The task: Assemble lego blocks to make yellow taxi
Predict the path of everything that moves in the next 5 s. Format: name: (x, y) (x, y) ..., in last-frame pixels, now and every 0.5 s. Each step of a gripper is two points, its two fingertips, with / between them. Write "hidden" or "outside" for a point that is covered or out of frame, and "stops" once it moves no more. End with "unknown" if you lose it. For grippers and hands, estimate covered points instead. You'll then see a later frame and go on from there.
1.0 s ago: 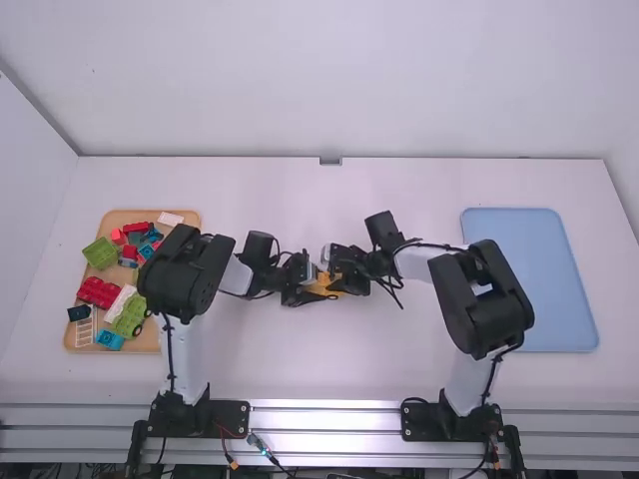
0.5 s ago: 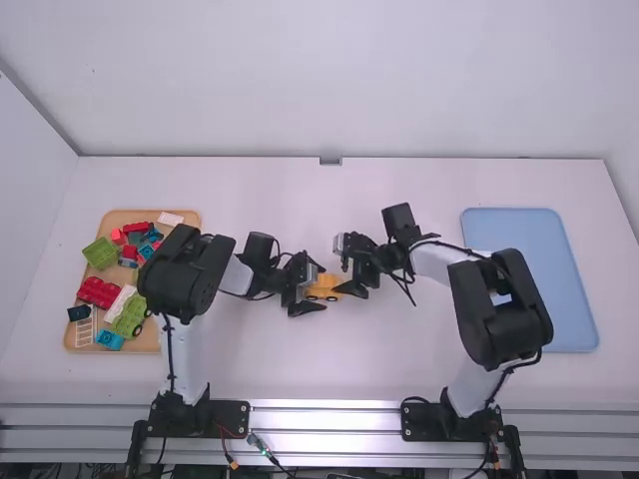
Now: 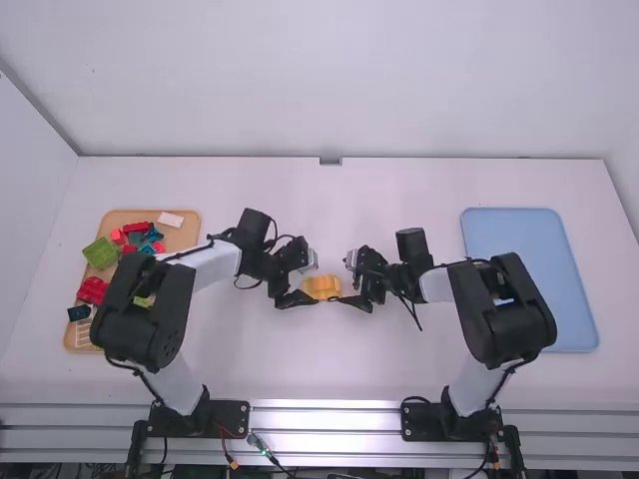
yellow toy taxi: (321, 288) (321, 290) (319, 289) (344, 272) (369, 255) (419, 239) (487, 252) (505, 277) (502, 285) hidden hidden
robot's left gripper: (312, 265)/(314, 301) (309, 244)/(306, 285) (307, 240)/(305, 281) (291, 227)/(294, 267) (268, 213)/(291, 242) (243, 219)/(277, 234) (231, 221)/(267, 229) (231, 220)/(267, 227) (229, 216)/(266, 224) (212, 206)/(257, 214) (196, 205)/(242, 211)
robot's right gripper: (338, 299)/(343, 262) (322, 297)/(325, 259) (319, 298)/(318, 269) (316, 296)/(315, 275) (342, 279)/(345, 260) (413, 246)/(425, 231) (489, 250)/(510, 245) (493, 267)/(522, 267) (482, 258)/(522, 259) (439, 227)/(482, 216) (408, 217)/(450, 198)

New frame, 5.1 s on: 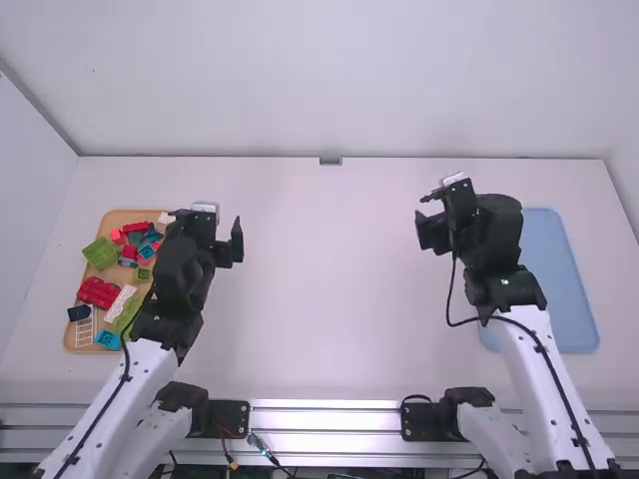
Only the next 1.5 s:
robot's left gripper: (193, 216)/(236, 220) (197, 272)/(224, 273) (206, 283)/(218, 284) (204, 274)/(206, 274)
robot's right gripper: (419, 212)/(461, 197) (451, 223)/(483, 222) (452, 264)/(466, 264) (453, 281)/(454, 281)

